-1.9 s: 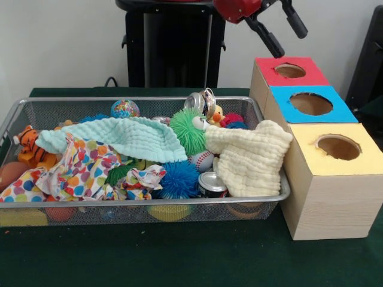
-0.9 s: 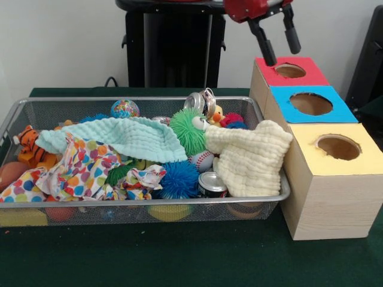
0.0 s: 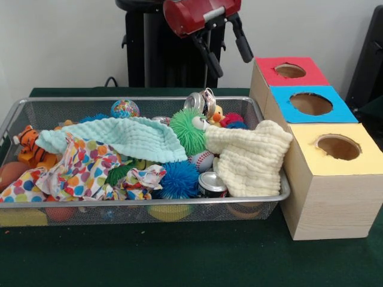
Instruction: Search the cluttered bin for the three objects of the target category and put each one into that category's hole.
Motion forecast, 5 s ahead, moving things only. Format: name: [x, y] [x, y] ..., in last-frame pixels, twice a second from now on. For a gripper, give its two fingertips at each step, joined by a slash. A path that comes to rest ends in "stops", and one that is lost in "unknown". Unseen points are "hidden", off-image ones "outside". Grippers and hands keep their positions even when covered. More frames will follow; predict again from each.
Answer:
gripper: [247, 63]/[226, 75] [257, 76]/[238, 90] [256, 77]/[237, 93] [250, 72]/[231, 90] [244, 81]/[225, 98] [223, 98]/[204, 113] [210, 106]/[191, 122] [208, 125]/[190, 141] [194, 148]/[176, 163] [182, 160]/[164, 174] [180, 171]/[163, 184]

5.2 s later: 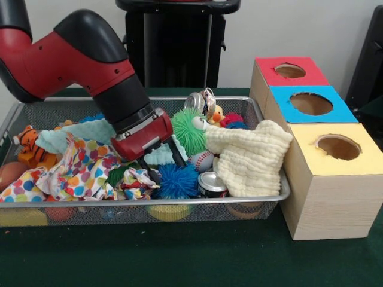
polka-dot cloth: [77, 175] [72, 176] [68, 176] [63, 176] [57, 176] [53, 176] stops
blue spiky ball: [177, 182] [172, 184] [166, 185] [162, 187] [156, 189] stops
gripper: [181, 173]/[163, 186] [170, 184]/[151, 197] [159, 188]/[141, 202] [153, 193]/[136, 206] [144, 197]/[126, 211] [139, 201]/[121, 214] stops

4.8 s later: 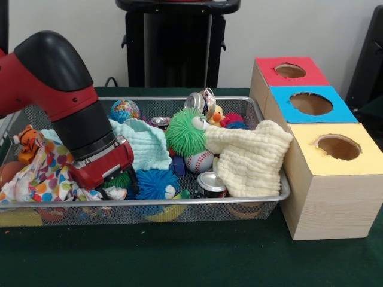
polka-dot cloth: [52, 176] [52, 176] [52, 176] [52, 176] [52, 176] [52, 176] [51, 176] [47, 175] [42, 173] [39, 172] [38, 171]
gripper: [139, 203]/[121, 216] [139, 203]/[121, 216] [139, 203]/[121, 216] [139, 203]/[121, 217] [140, 203]/[121, 217] [140, 204]/[121, 217] [139, 204]/[121, 216] [131, 202]/[113, 214] [124, 197]/[106, 209] [117, 196]/[100, 207] [117, 198]/[100, 208]

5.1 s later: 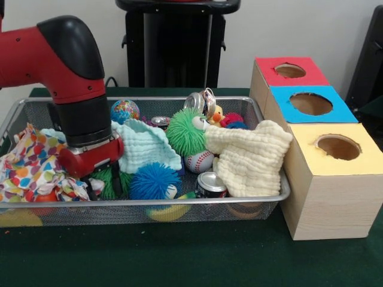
gripper: [116, 198]/[99, 208] [110, 189]/[93, 199] [101, 182]/[84, 191] [96, 179]/[80, 188] [95, 180]/[78, 188] [92, 180]/[75, 188] [96, 183]/[79, 191] [97, 186]/[81, 193] [94, 187]/[77, 195] stops

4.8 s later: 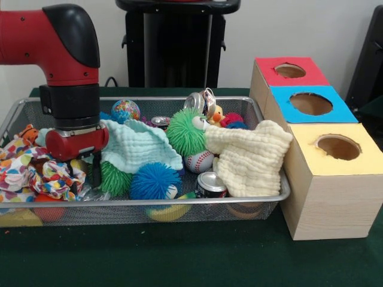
polka-dot cloth: [34, 173] [34, 173] [34, 173] [34, 173] [34, 173] [35, 173] [35, 172] [36, 170] [39, 166] [42, 162] [43, 158]
gripper: [94, 188]/[77, 195] [93, 188]/[76, 195] [93, 188]/[75, 196] [93, 189]/[75, 196] [93, 189]/[74, 196] [85, 192]/[82, 194] [82, 193]/[81, 193] [83, 186]/[83, 186] [93, 168]/[93, 168] [99, 155]/[99, 155] [101, 148]/[101, 148]

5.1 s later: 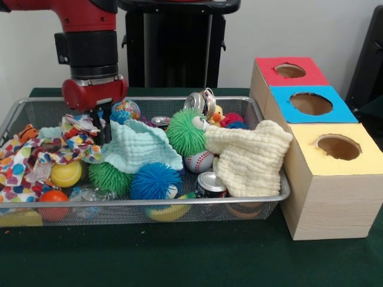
polka-dot cloth: [44, 157] [48, 152] [49, 149] [46, 147] [42, 149] [41, 152] [41, 155] [41, 158] [41, 157] stops
gripper: [103, 145]/[103, 145] [114, 133]/[114, 133] [115, 125]/[115, 125] [106, 122]/[106, 122] [104, 121]/[100, 122] [108, 119]/[90, 124] [110, 127]/[92, 133] [113, 140]/[95, 147] [116, 139]/[98, 146] [102, 107]/[82, 113] [94, 91]/[72, 97]

